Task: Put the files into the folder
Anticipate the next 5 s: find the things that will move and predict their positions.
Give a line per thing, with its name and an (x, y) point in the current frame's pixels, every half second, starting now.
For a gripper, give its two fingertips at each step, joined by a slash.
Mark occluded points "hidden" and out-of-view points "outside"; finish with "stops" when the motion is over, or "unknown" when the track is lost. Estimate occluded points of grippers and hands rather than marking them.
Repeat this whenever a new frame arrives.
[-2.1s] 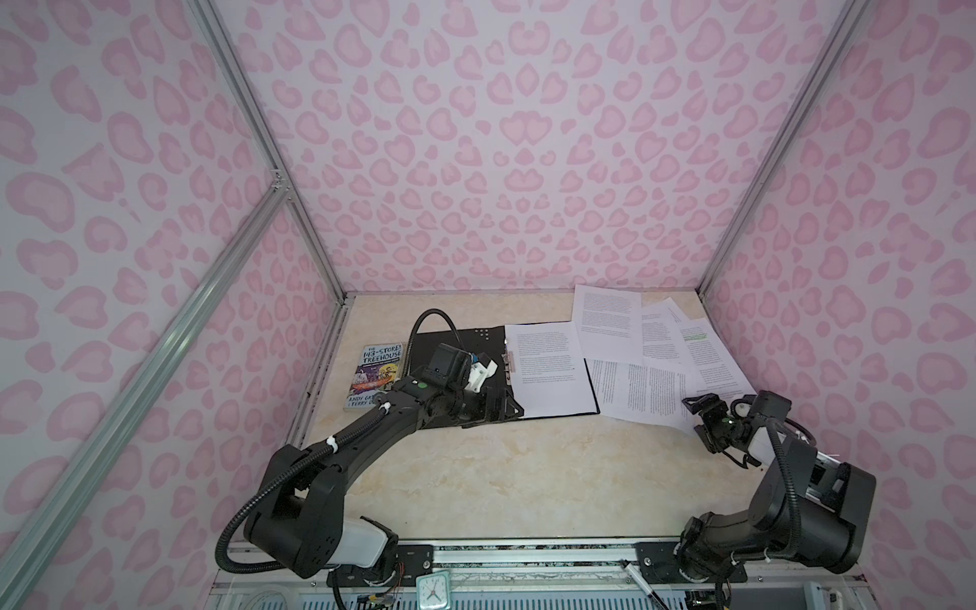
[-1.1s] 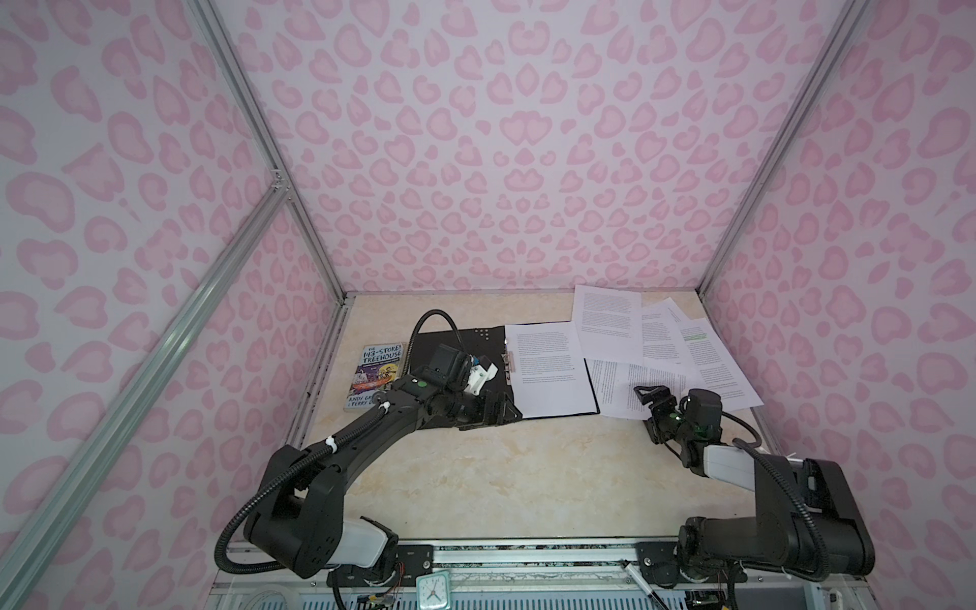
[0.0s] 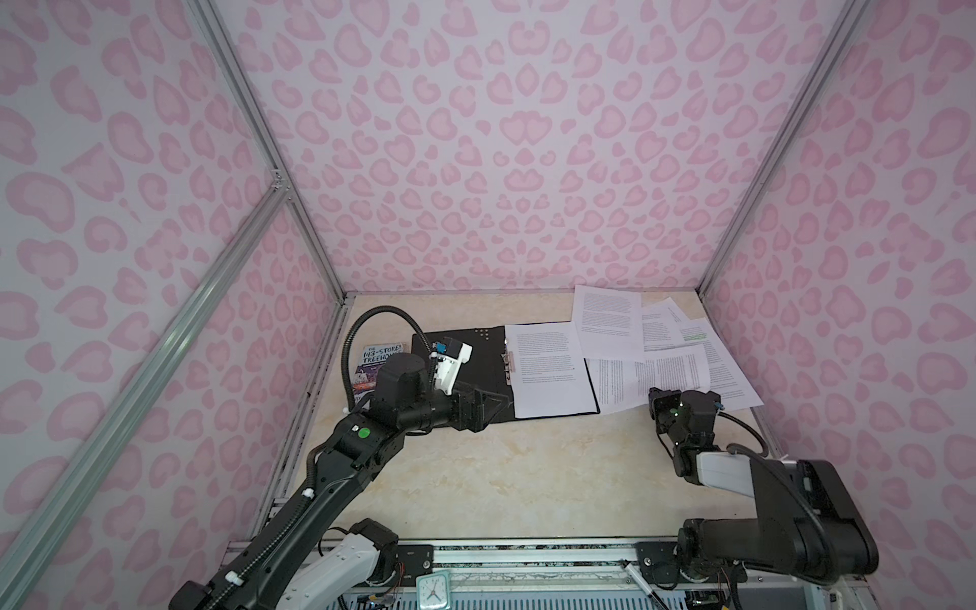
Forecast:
printed paper sheet: (650, 380) (647, 369) (573, 337) (571, 358) (568, 376) (555, 369) stops
robot's left gripper: (479, 389)/(507, 400) (443, 379)/(479, 387) stops
robot's right gripper: (653, 389)/(653, 389) (686, 354)/(687, 355) (579, 309)/(580, 309) (580, 328)/(581, 328) (584, 362)/(585, 362) (566, 356)/(567, 356) (561, 357)/(561, 357) (553, 357)/(561, 355) (553, 351)/(564, 349) (556, 346)/(563, 345) (562, 345)/(563, 345)

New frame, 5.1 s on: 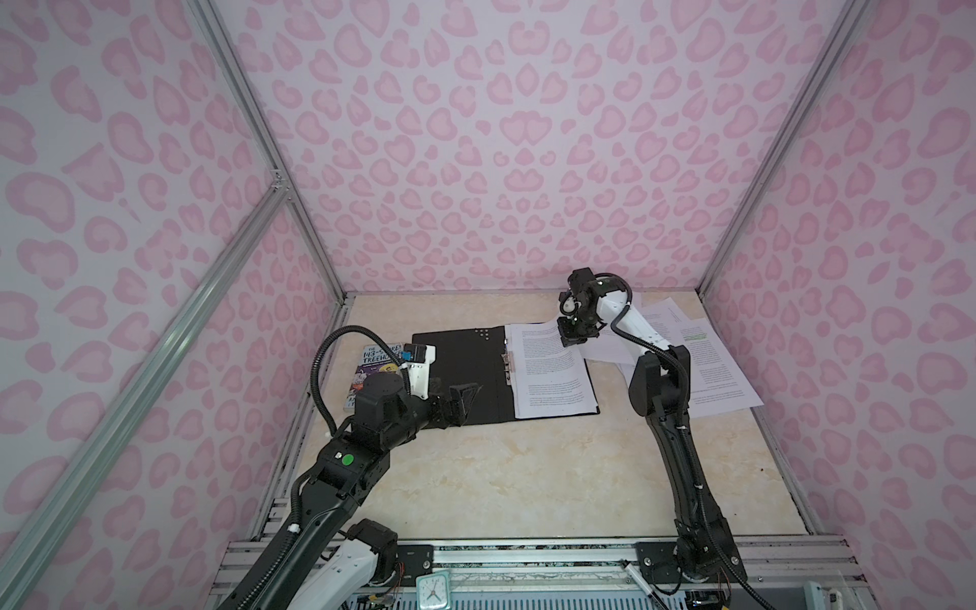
open black folder: (502, 374) (502, 374) (502, 374) (502, 374) (502, 374) (502, 374) (501, 376) (500, 387) (498, 406) (497, 424) (496, 429)
printed paper sheet: (549, 369) (549, 369) (549, 369) (549, 369) (549, 369) (549, 369) (548, 371) (548, 382) (550, 400) (552, 418) (551, 424)
printed paper sheet with blank lower part: (607, 323) (607, 323) (607, 323) (607, 323) (607, 323) (607, 323) (606, 325) (608, 330) (612, 339) (617, 348) (618, 349)
robot's right gripper: (563, 344)/(563, 344) (557, 346)/(558, 346) (553, 346)/(562, 346) (566, 327)/(587, 326) (511, 361)/(527, 362) (504, 363)/(513, 364) (504, 366)/(508, 366) (511, 367)/(514, 368) (521, 389)/(523, 390) (507, 414)/(510, 414) (506, 401)/(521, 404)

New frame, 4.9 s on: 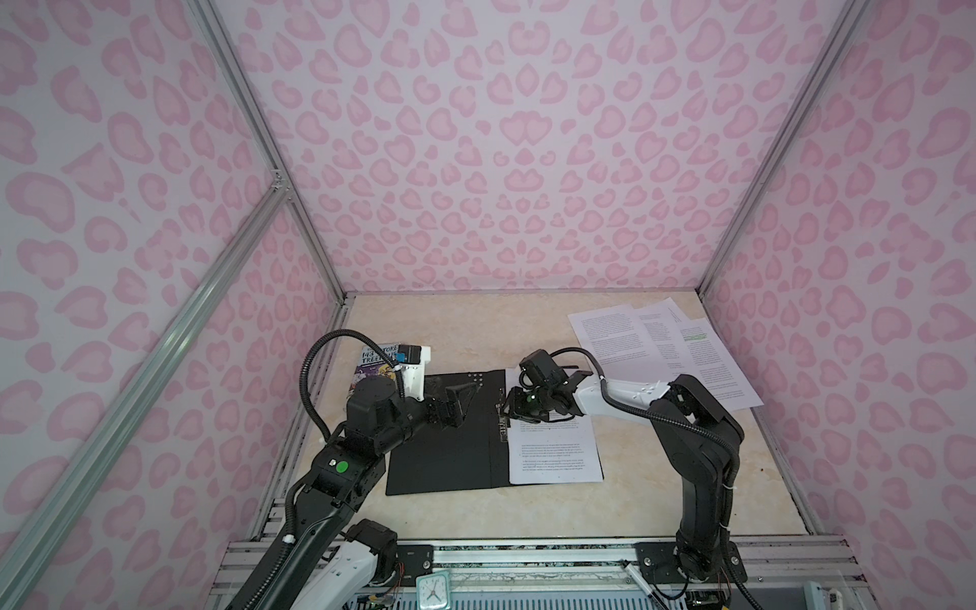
printed paper sheet with blank lower part: (618, 349) (618, 349) (618, 349) (618, 349) (618, 349) (618, 349) (621, 357) (627, 371) stops
printed paper sheet: (654, 352) (654, 352) (654, 352) (654, 352) (654, 352) (654, 352) (655, 356) (657, 365) stops
robot's left gripper: (442, 380)/(475, 386) (453, 402)/(486, 398) (459, 442)/(491, 431) (465, 440)/(494, 429) (464, 439)/(493, 429) (465, 427)/(494, 416) (502, 420)/(530, 414) (552, 415)/(580, 411) (587, 400)/(618, 388) (596, 394)/(627, 379) (603, 391)/(630, 374)
robot's right gripper: (500, 411)/(512, 414) (560, 383)/(579, 389) (569, 376)/(590, 384) (565, 371)/(582, 380) (563, 369)/(580, 377) (597, 350)/(615, 361) (626, 369)/(642, 382) (650, 389)/(663, 407) (651, 378)/(663, 395) stops

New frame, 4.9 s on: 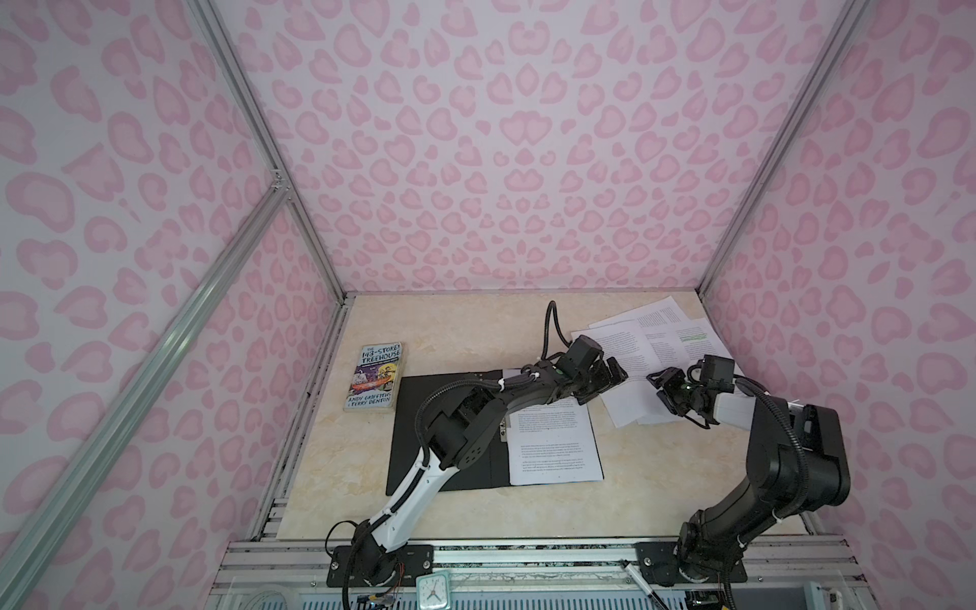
robot's left gripper: (600, 393)/(628, 376) (610, 390)/(634, 371) (608, 399)/(632, 380) (605, 402)/(631, 384) (602, 402)/(630, 386) (604, 402)/(632, 389) (602, 402)/(629, 389) (598, 403)/(626, 390) (598, 402)/(625, 390) (613, 378)/(640, 375) (607, 354)/(630, 376)
robot's right gripper: (648, 378)/(657, 394) (645, 378)/(653, 393) (645, 376)/(652, 391) (675, 371)/(689, 390) (669, 381)/(684, 399) (654, 380)/(670, 398) (639, 382)/(649, 403) (653, 379)/(663, 399) (664, 396)/(665, 398) stops

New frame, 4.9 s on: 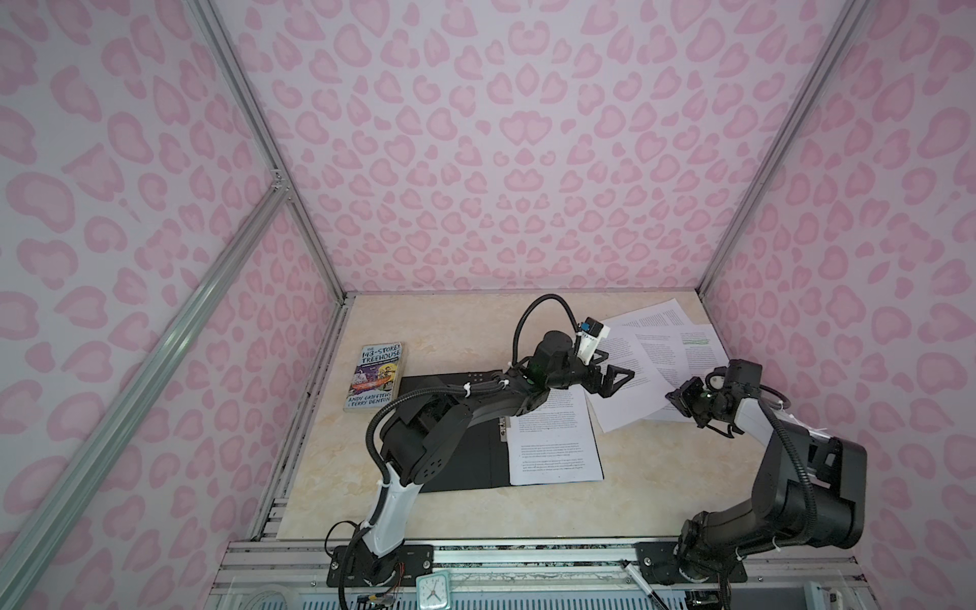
printed paper sheet with blank lower part: (625, 377) (630, 373) (612, 347) (571, 323) (554, 350) (557, 397) (555, 410) (554, 414) (549, 414) (547, 418) (549, 422)
robot's left gripper: (610, 356)/(634, 374) (530, 337)/(563, 377) (408, 373)/(452, 369) (402, 386)/(447, 388) (414, 388)/(458, 394) (420, 389)/(463, 396) stops
robot's right gripper: (667, 395)/(668, 396) (672, 384)/(672, 385) (634, 327)/(635, 328) (586, 263)/(587, 264) (599, 373)/(600, 375) (596, 416)/(597, 417) (596, 435)/(597, 436) (595, 446)/(596, 447) (585, 446)/(586, 447) (584, 452)/(585, 453) (587, 457)/(587, 458)

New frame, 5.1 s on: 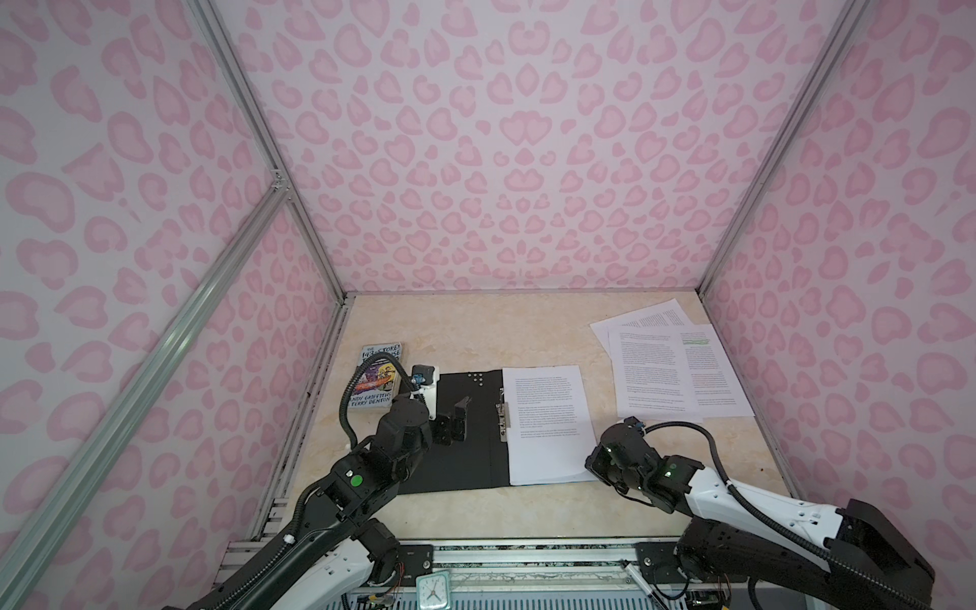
robot's left gripper: (425, 391)/(467, 398) (426, 391)/(467, 398) (426, 391)/(468, 398) (426, 391)/(468, 398) (427, 392)/(468, 399) (427, 394)/(469, 401) (429, 394)/(470, 402) (430, 394)/(471, 402) (458, 397)/(497, 406) (524, 412)/(557, 417) (575, 394)/(604, 398)
robot's right gripper: (587, 459)/(588, 460) (587, 462)/(588, 463) (580, 457)/(593, 468) (579, 444)/(602, 462) (597, 432)/(626, 456) (581, 435)/(611, 455) (569, 436)/(597, 453) (570, 435)/(600, 452) (646, 383)/(674, 409) (650, 373)/(672, 394) (632, 382)/(651, 402)

